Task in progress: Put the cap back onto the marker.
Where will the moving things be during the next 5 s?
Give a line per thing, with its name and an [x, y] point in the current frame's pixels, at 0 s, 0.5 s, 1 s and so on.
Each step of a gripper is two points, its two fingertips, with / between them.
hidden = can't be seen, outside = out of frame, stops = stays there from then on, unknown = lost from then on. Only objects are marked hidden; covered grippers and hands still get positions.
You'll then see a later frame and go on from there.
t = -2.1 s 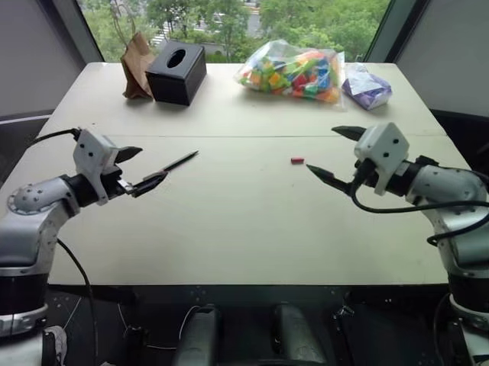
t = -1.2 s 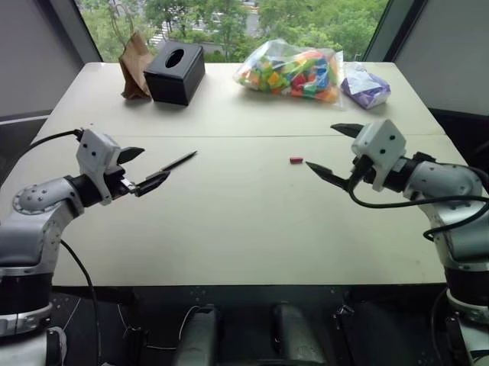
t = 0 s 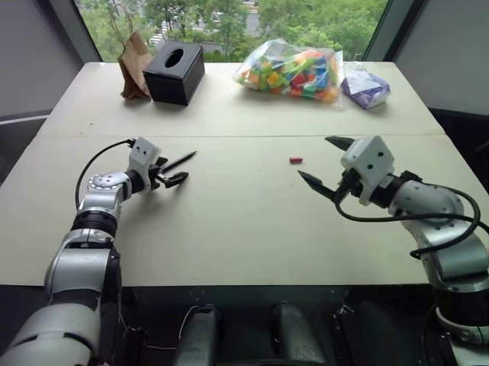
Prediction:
black marker: [170, 165] [170, 165] [173, 168] [179, 173] [191, 181] [194, 186] [194, 190] [191, 193] [189, 194] [181, 193] [182, 191]
red marker cap: [296, 160] [296, 160] [295, 160] [294, 160] [294, 160] [293, 160] [290, 159] [289, 159] [289, 159] [287, 159] [284, 162]
left gripper: [168, 159]/[189, 174] [169, 156]/[189, 171] [179, 163]/[186, 168] [187, 168]/[189, 172] [197, 176]/[199, 181] [200, 182]/[202, 187] [200, 186]/[203, 191] [198, 188]/[200, 194] [196, 189]/[199, 194] [189, 188]/[192, 192] [189, 185]/[192, 190]
right gripper: [325, 138]/[298, 171] [332, 136]/[303, 167] [334, 132]/[305, 166] [328, 134]/[303, 166] [310, 142]/[291, 168] [297, 148]/[284, 169] [296, 154]/[284, 173] [292, 147]/[277, 167] [294, 149]/[278, 169] [289, 156]/[277, 169] [285, 159]/[280, 164]

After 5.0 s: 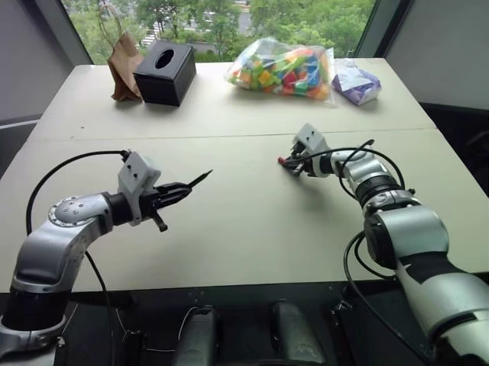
black marker: [182, 191] [196, 181] [207, 174] [202, 177] stops
red marker cap: [284, 162] [284, 162] [278, 169] [256, 198] [252, 200] [251, 200] [250, 200] [246, 197] [241, 200] stops
left gripper: [189, 185]/[192, 190] [203, 176]/[205, 181] [215, 170]/[217, 175] [211, 172]/[212, 178] stops
right gripper: [285, 159]/[280, 164] [282, 159]/[280, 164] [273, 166]/[273, 173] [253, 196]/[253, 202] [250, 193]/[246, 206] [250, 189]/[240, 209] [253, 189]/[243, 209] [255, 196]/[254, 201] [255, 201]/[252, 207] [254, 198]/[244, 211] [248, 193]/[236, 208]

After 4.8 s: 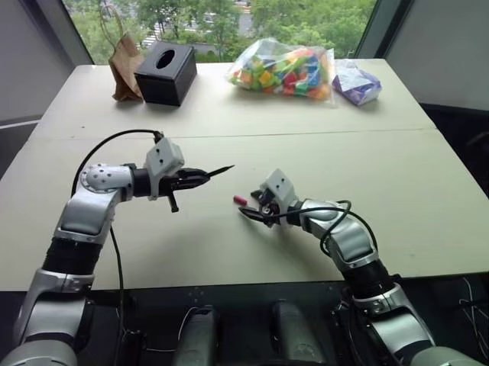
black marker: [201, 177] [198, 178] [198, 178] [199, 186] [208, 189] [211, 189] [213, 189] [215, 190] [218, 193] [219, 196] [220, 199]
red marker cap: [240, 201] [239, 201] [237, 201] [274, 193] [270, 185] [262, 184] [259, 184] [257, 185] [255, 188] [255, 193] [254, 196]
left gripper: [209, 172]/[210, 178] [206, 174]/[208, 179] [206, 174]/[208, 179] [207, 182]/[209, 188] [216, 185]/[217, 190] [219, 185]/[220, 191] [220, 186]/[221, 191] [222, 186]/[223, 192] [224, 190]/[225, 195] [225, 194]/[225, 199] [225, 197]/[225, 202]
right gripper: [251, 194]/[238, 208] [244, 193]/[231, 208] [237, 196]/[231, 204] [270, 190]/[268, 196] [266, 182]/[265, 189] [258, 180]/[257, 187] [254, 180]/[254, 187] [253, 181]/[252, 188] [250, 185]/[250, 192] [249, 189]/[249, 196] [248, 192]/[248, 200]

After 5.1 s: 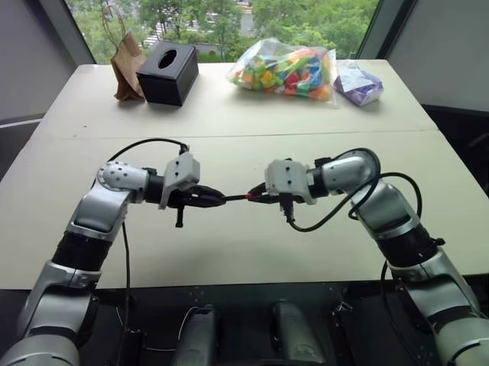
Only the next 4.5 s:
black marker: [220, 199] [221, 195] [220, 192] [223, 194] [223, 194] [215, 197] [173, 175] [155, 185] [146, 198] [138, 208]
red marker cap: [254, 196] [254, 192] [253, 188] [254, 191] [254, 191] [248, 190] [193, 155] [169, 164] [157, 177] [148, 188]
left gripper: [225, 197]/[225, 202] [226, 192]/[226, 198] [225, 189]/[226, 194] [228, 191]/[228, 197] [228, 191]/[228, 197] [222, 194]/[224, 199] [177, 171]/[180, 175] [153, 180]/[166, 183] [138, 189]/[162, 192] [124, 191]/[160, 193]
right gripper: [248, 192]/[248, 200] [248, 188]/[248, 196] [248, 185]/[248, 192] [248, 187]/[248, 194] [248, 187]/[248, 194] [248, 181]/[255, 219] [257, 156]/[251, 194] [264, 142]/[254, 180] [274, 130]/[262, 169] [283, 119]/[272, 160]

